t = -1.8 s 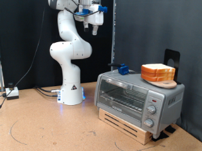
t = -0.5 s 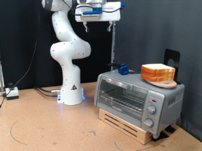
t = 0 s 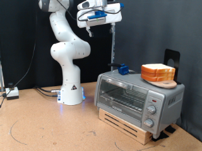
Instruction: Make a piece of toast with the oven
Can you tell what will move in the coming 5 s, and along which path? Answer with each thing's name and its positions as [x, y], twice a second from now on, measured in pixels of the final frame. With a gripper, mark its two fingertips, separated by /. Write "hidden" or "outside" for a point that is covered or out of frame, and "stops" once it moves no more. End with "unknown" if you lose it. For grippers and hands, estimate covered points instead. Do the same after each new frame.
gripper: [93, 36]/[110, 33] [93, 41]/[109, 37] [93, 49]/[108, 43] [93, 64]/[107, 57] [98, 64]/[110, 55] [99, 71]/[111, 62] [99, 80]/[111, 72] [98, 87]/[110, 80] [91, 89]/[105, 81] [84, 91]/[99, 84] [81, 94]/[96, 87]

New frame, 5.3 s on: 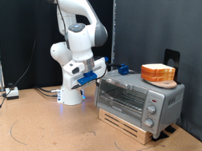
glass oven door with grey handle: [121, 98] [121, 98] [120, 98] [120, 98] [119, 99] [116, 101] [113, 104] [113, 106] [113, 105] [114, 103] [114, 103]
gripper: [82, 94]/[97, 86] [98, 79]/[110, 68] [101, 78]/[113, 69] [100, 84]/[112, 76] [91, 88]/[105, 81] [83, 92]/[98, 86] [76, 99]/[92, 93] [75, 104]/[91, 98] [82, 104]/[98, 97] [85, 104]/[101, 97] [86, 104]/[101, 97]

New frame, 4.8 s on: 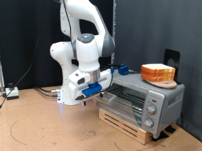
glass oven door with grey handle: [114, 103] [114, 103] [113, 106] [111, 109] [110, 111] [110, 113] [109, 115] [108, 117] [108, 118] [107, 122] [106, 126]
gripper: [85, 104]/[101, 97] [86, 103]/[101, 97] [80, 105]/[96, 100] [72, 112]/[88, 107] [72, 115]/[89, 109] [72, 117]/[88, 111] [69, 121]/[86, 116] [74, 124]/[91, 119] [75, 129]/[93, 124] [71, 132]/[89, 127] [67, 129]/[85, 124]

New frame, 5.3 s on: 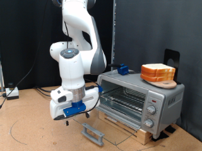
gripper: [68, 124]/[86, 117] [82, 111]/[97, 99] [86, 93]/[99, 81] [90, 85]/[101, 72] [102, 70]/[102, 58] [108, 61]/[104, 51] [112, 46]/[105, 40] [110, 41]/[104, 36] [113, 47]/[106, 42] [118, 62]/[111, 57] [126, 69]/[118, 64]

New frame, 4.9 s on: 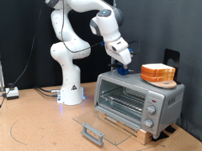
gripper: [125, 68]/[117, 63] [129, 71]/[120, 66] [130, 71]/[121, 67] [126, 69]/[120, 67] [124, 69]/[118, 66] [123, 71]/[115, 67] [124, 71]/[116, 67] [125, 71]/[116, 67] [125, 71]/[115, 67] [125, 72]/[115, 68] [122, 71]/[117, 69]

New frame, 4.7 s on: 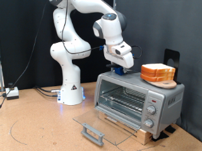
black-handled fork with blue grip block: [119, 70] [119, 70] [120, 66] [119, 61] [115, 57] [102, 58] [94, 59] [101, 64] [106, 64] [110, 65] [115, 65]
gripper: [124, 72]/[116, 68] [122, 72]/[117, 70] [123, 70]/[118, 68] [121, 60]/[117, 58] [118, 59]/[115, 58] [102, 61]/[102, 60] [94, 62]/[94, 60] [101, 67]/[101, 65] [105, 67]/[104, 66] [110, 67]/[109, 65] [115, 68]/[113, 66]

